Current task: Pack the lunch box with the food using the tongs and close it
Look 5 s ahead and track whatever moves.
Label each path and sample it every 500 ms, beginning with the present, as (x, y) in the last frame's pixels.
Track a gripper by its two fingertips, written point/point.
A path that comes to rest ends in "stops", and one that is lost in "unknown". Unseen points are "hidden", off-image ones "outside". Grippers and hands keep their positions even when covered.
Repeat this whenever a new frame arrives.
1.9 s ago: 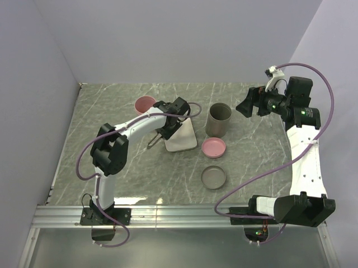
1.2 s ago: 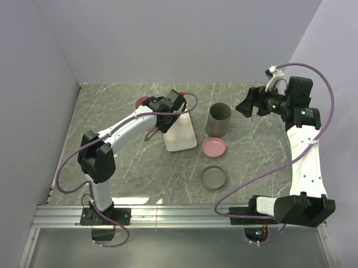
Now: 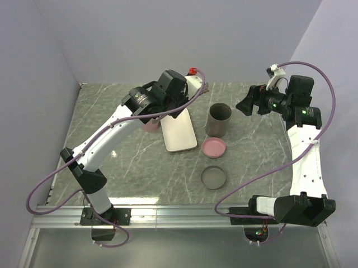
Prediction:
metal tongs: (180, 104) (188, 110) (196, 116) (198, 117) (191, 105) (119, 83) (108, 105) (113, 116) (112, 124) (115, 127) (117, 130)
small reddish food piece: (205, 88) hidden hidden (218, 116) hidden hidden hidden hidden hidden hidden hidden
robot's left gripper: (175, 102)/(181, 108) (190, 110)/(195, 116) (194, 113)/(199, 119) (195, 113)/(201, 122) (188, 103)/(195, 111) (108, 82)/(119, 84) (101, 111)/(111, 112) (107, 120)/(116, 120) (106, 132)/(118, 132) (106, 132)/(123, 133) (105, 109)/(123, 110)
robot's right gripper: (237, 105)/(253, 102) (238, 104)/(254, 101) (238, 104)/(255, 101) (239, 103)/(255, 100) (238, 103)/(255, 100) (237, 103)/(253, 100) (237, 103)/(253, 100) (236, 105)/(252, 102) (235, 107)/(251, 104) (235, 109)/(251, 106) (235, 123)/(249, 113)

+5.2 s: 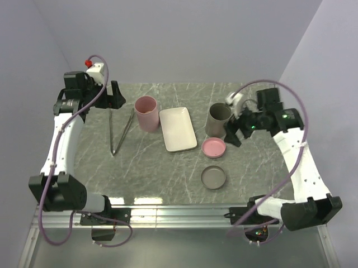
pink lid with brown strap: (214, 147) (214, 147) (214, 147) (214, 147) (211, 141) (204, 124) (195, 98) (182, 100) (170, 102) (163, 102) (163, 101)
robot's left gripper: (107, 98)/(125, 100) (124, 99)/(137, 101) (129, 99)/(140, 102) (130, 100)/(141, 103) (129, 102)/(141, 105) (129, 104)/(140, 108) (138, 106)/(141, 106) (157, 104)/(153, 104) (159, 105)/(156, 104) (161, 104)/(158, 103) (159, 102)/(159, 102)
robot's right gripper: (225, 140)/(235, 125) (220, 157)/(224, 142) (222, 162)/(220, 148) (219, 162)/(216, 151) (215, 157)/(215, 157) (199, 134)/(199, 134) (194, 111)/(194, 111) (173, 114)/(173, 114) (161, 120)/(161, 120) (159, 117)/(159, 117) (159, 118)/(159, 116)

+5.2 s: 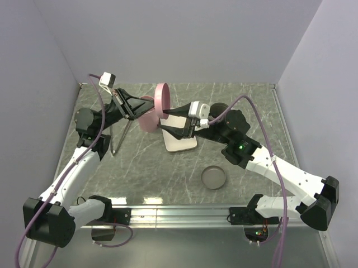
pink lid with brown strap: (162, 100) (154, 81) (147, 90) (145, 101) (147, 103) stops
robot's left gripper: (156, 101)/(156, 101) (147, 83)/(148, 83) (138, 86)/(138, 86) (145, 97)/(145, 98) (147, 100)/(147, 100) (146, 103)/(146, 103) (146, 103)/(146, 103) (145, 104)/(146, 104) (144, 104)/(147, 105) (143, 92)/(154, 98) (153, 112)/(159, 126)
robot's right gripper: (157, 124)/(161, 110) (172, 121)/(184, 101) (192, 117)/(206, 103) (194, 118)/(208, 105) (194, 119)/(209, 105) (195, 119)/(209, 105) (195, 119)/(209, 105) (195, 120)/(209, 106) (195, 122)/(209, 108) (198, 122)/(212, 108) (228, 113)/(243, 105)

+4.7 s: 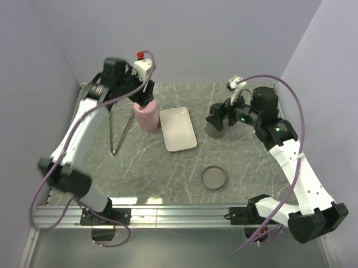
robot's left gripper: (143, 90)/(154, 99) (174, 140)/(175, 155) (208, 181)/(205, 190) (219, 181)/(218, 188) (217, 183)/(217, 189) (215, 184)/(214, 191) (217, 180)/(216, 188) (218, 185)/(216, 194) (216, 184)/(214, 193) (213, 189)/(212, 192) (213, 189)/(213, 189)
robot's right gripper: (207, 118)/(222, 105) (240, 111)/(255, 108) (261, 110)/(272, 113) (265, 110)/(274, 114) (264, 117)/(277, 119) (263, 121)/(276, 123) (263, 121)/(276, 123) (260, 127)/(273, 129) (257, 131)/(269, 132) (255, 136)/(266, 137) (241, 136)/(252, 136)

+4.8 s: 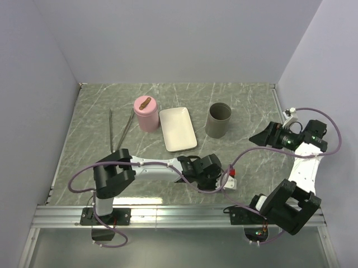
grey lid with brown strap: (214, 177) (206, 166) (200, 127) (190, 83) (179, 69) (175, 60) (175, 60) (176, 61) (179, 65) (205, 81) (224, 98)
robot's left gripper: (213, 190)/(213, 190) (209, 177)/(209, 177) (202, 137)/(203, 137) (191, 89)/(191, 89) (179, 68)/(179, 68) (175, 58)/(175, 58) (175, 59)/(175, 59) (178, 61)/(178, 61) (178, 69)/(179, 69) (159, 81)/(172, 84) (144, 90)/(161, 100)
robot's right gripper: (250, 138)/(261, 139) (238, 125)/(246, 121) (240, 112)/(247, 106) (225, 86)/(226, 86) (202, 51)/(201, 56) (185, 52)/(185, 58) (180, 55)/(180, 59) (180, 55)/(180, 56) (182, 58)/(182, 58) (207, 76)/(207, 76) (224, 92)/(224, 92)

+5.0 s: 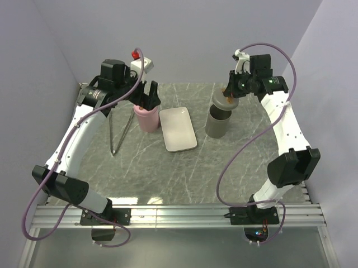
grey lid with brown strap: (225, 99) (223, 109) (222, 109) (221, 110) (220, 111) (219, 112) (218, 113) (218, 115) (218, 115) (218, 116) (215, 122)
grey cylindrical container: (218, 120) (218, 120) (218, 120) (218, 120) (218, 120) (217, 121) (217, 122) (216, 124) (216, 124) (216, 125) (213, 132)
robot's left gripper: (144, 91)/(160, 102) (140, 93)/(156, 103) (138, 93)/(155, 102) (138, 93)/(155, 102) (140, 93)/(156, 102) (140, 94)/(156, 102) (139, 94)/(155, 101) (139, 94)/(155, 101) (140, 94)/(155, 102) (130, 92)/(143, 94) (124, 95)/(136, 95)
robot's right gripper: (225, 93)/(225, 93) (223, 106)/(223, 106) (222, 105)/(222, 105) (220, 105)/(220, 105) (219, 107)/(219, 107) (218, 108)/(218, 108) (217, 109)/(217, 109) (215, 111)/(218, 111) (220, 93)/(226, 93) (219, 98)/(222, 100) (213, 119)/(215, 122)

